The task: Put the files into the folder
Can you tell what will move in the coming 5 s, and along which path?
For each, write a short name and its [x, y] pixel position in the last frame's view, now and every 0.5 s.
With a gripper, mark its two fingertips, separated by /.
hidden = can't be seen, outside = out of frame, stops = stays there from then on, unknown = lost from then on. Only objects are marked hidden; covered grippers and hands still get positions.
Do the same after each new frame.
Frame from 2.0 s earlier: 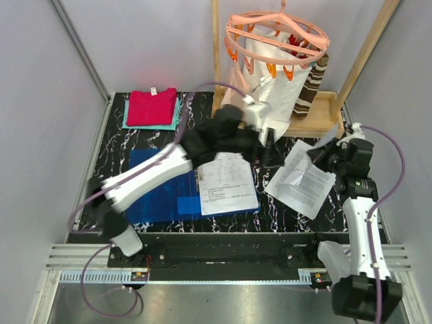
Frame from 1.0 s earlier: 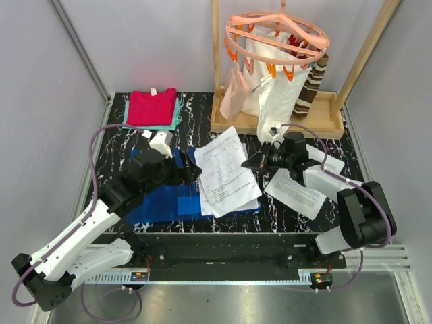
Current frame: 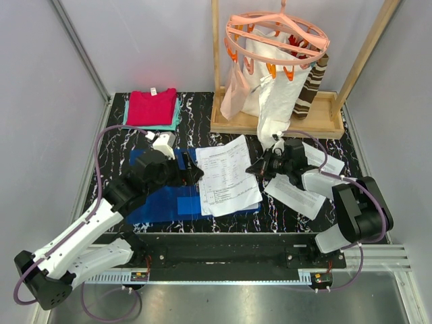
printed text sheet: [304, 179] [304, 179] [304, 179] [304, 179] [304, 179] [304, 179] [304, 179] [302, 177] [302, 176] [305, 175] [311, 167]
robot's left gripper: [183, 172]/[203, 172] [185, 173]/[204, 173] [186, 173]/[205, 173] [186, 174]/[205, 175] [198, 174]/[215, 175] [276, 176]/[290, 181] [285, 184]/[298, 187] [280, 183]/[293, 184] [280, 183]/[292, 184] [281, 183]/[292, 184] [280, 181]/[296, 183]
robot's right gripper: [247, 171]/[247, 171] [244, 173]/[244, 173] [245, 173]/[245, 173] [243, 175]/[243, 175] [247, 170]/[263, 178] [310, 172]/[326, 188] [324, 179]/[335, 197] [317, 174]/[326, 190] [315, 173]/[323, 188] [310, 174]/[316, 186] [328, 169]/[328, 169]

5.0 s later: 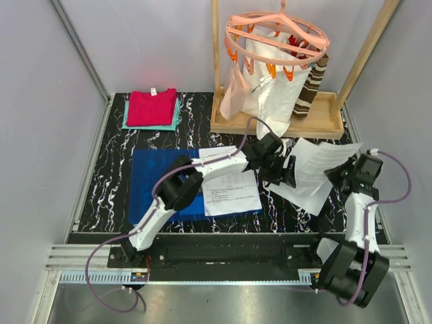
printed text sheet: [316, 167] [262, 163] [231, 165] [228, 172] [228, 175] [228, 176] stops
robot's left gripper: [281, 182]/[296, 185] [206, 148]/[224, 153] [175, 174]/[195, 174] [180, 175]/[200, 175] [182, 176]/[202, 176] [182, 176]/[202, 177] [183, 177]/[203, 177] [185, 177]/[205, 177] [247, 170]/[266, 175] [280, 179]/[297, 185] [280, 176]/[296, 179]
robot's right gripper: [326, 172]/[326, 172] [257, 159]/[257, 159] [236, 163]/[236, 163] [242, 171]/[242, 171] [240, 173]/[240, 173] [241, 176]/[241, 176] [242, 176]/[242, 176] [240, 176]/[248, 181] [295, 167]/[312, 181] [319, 178]/[331, 197] [314, 177]/[326, 196]

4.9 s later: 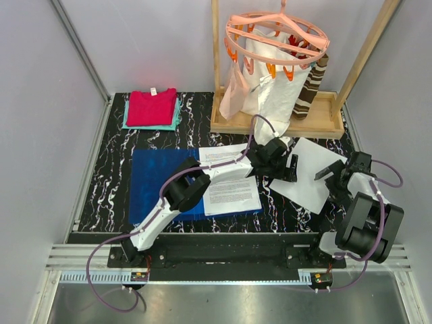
blank white sheet: [308, 176] [307, 172] [309, 174] [310, 177] [310, 177] [306, 173] [309, 172] [307, 174] [304, 172] [304, 167] [304, 166]
robot's left gripper: [280, 176]/[296, 180] [280, 175]/[296, 178] [280, 175]/[296, 177] [280, 174]/[296, 177] [281, 175]/[296, 177] [281, 175]/[296, 177] [281, 175]/[296, 177] [280, 180]/[296, 186] [290, 182]/[303, 185] [284, 173]/[296, 173] [284, 174]/[296, 174]
robot's right gripper: [316, 180]/[328, 199] [306, 174]/[316, 193] [312, 174]/[321, 194] [318, 181]/[327, 202] [324, 186]/[334, 207] [307, 171]/[314, 190] [309, 170]/[316, 190] [322, 184]/[331, 205] [319, 186]/[329, 207] [310, 180]/[319, 200] [301, 180]/[305, 196]

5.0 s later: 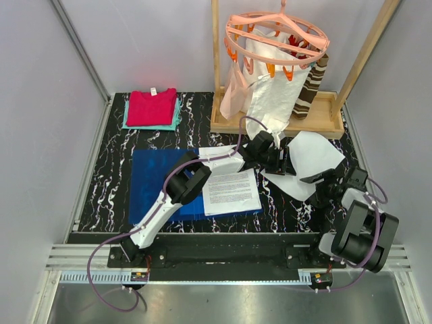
blank white sheet: [304, 166] [308, 163] [281, 162] [227, 158] [228, 166] [231, 171] [233, 174] [232, 177] stops
robot's left gripper: [284, 174]/[296, 174] [283, 183]/[297, 184] [230, 148]/[246, 156] [176, 159]/[197, 159] [185, 163]/[206, 164] [189, 166]/[209, 166] [190, 168]/[211, 168] stops
robot's right gripper: [301, 180]/[305, 196] [316, 177]/[316, 177] [261, 150]/[261, 150] [240, 149]/[240, 149] [249, 177]/[249, 177] [254, 184]/[254, 184] [256, 183]/[256, 183] [256, 186]/[256, 186] [254, 190]/[254, 190] [254, 188]/[254, 188] [249, 191]/[249, 191]

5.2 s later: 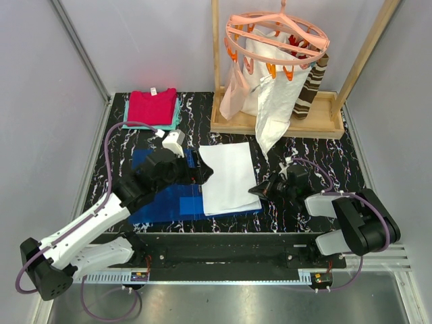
robot's left gripper: [192, 170]/[212, 170] [191, 169]/[211, 170] [192, 170]/[211, 170] [184, 165]/[203, 162] [185, 162]/[200, 156] [191, 161]/[198, 157] [194, 160]/[200, 156] [198, 161]/[204, 157] [199, 161]/[204, 158] [204, 173]/[211, 169] [205, 152]/[210, 150]
robot's right gripper: [249, 191]/[249, 191] [249, 192]/[249, 192] [248, 193]/[250, 195] [245, 177]/[260, 181] [217, 165]/[220, 166] [214, 171]/[214, 171] stops

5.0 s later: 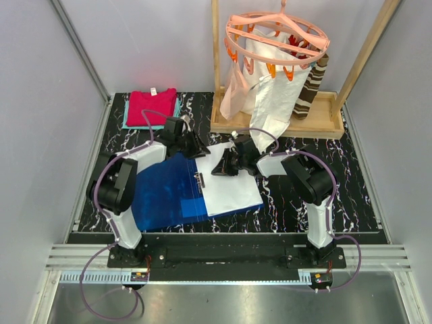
robot's left gripper: [205, 154]/[209, 152] [206, 162]/[206, 162] [206, 162]/[206, 162] [206, 162]/[206, 162] [206, 162]/[206, 162] [206, 162]/[206, 162] [203, 163]/[208, 160] [194, 157]/[195, 156] [187, 191]/[187, 191] [188, 188]/[188, 188] [189, 187]/[189, 187]
robot's right gripper: [213, 173]/[213, 173] [209, 174]/[210, 174] [201, 162]/[209, 169] [194, 170]/[200, 177] [194, 174]/[198, 178] [194, 174]/[196, 177] [197, 180]/[197, 180] [198, 181]/[198, 181] [199, 184]/[199, 184] [203, 187]/[203, 187] [207, 187]/[207, 187]

